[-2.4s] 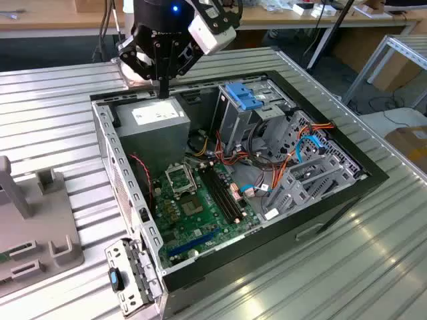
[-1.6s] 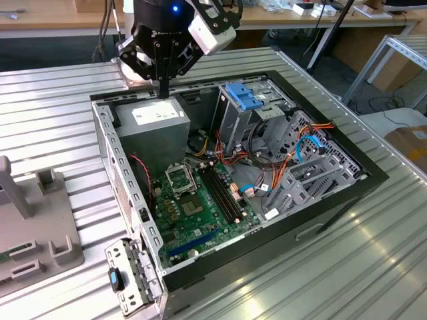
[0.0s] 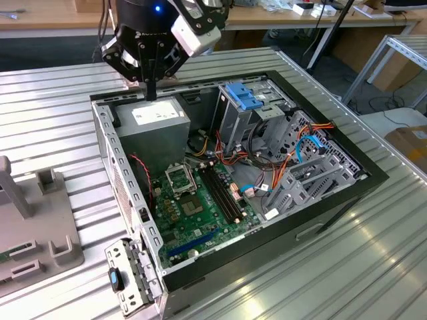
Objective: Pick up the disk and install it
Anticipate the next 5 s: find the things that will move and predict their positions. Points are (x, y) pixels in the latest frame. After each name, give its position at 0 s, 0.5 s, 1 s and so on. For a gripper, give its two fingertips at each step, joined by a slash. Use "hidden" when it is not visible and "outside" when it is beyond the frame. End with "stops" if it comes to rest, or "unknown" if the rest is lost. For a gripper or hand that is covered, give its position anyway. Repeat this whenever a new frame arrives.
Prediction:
black robot gripper: (148, 100)/(153, 99) (141, 102)/(147, 101) (133, 103)/(139, 102) (124, 104)/(130, 104) (115, 106)/(120, 105) (100, 109)/(106, 108) (87, 111)/(94, 110) (78, 113)/(85, 113) (69, 115)/(76, 115) (59, 117)/(67, 117) (50, 120)/(58, 119)

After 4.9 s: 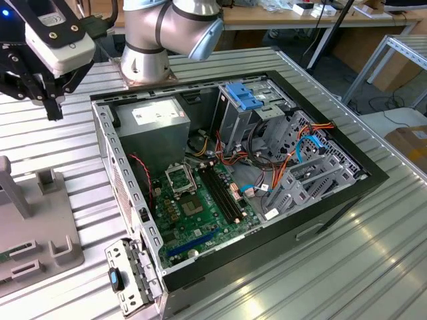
black robot gripper: (51, 119)/(59, 119) (42, 122)/(50, 121) (37, 123)/(45, 122) outside outside outside outside outside outside outside outside

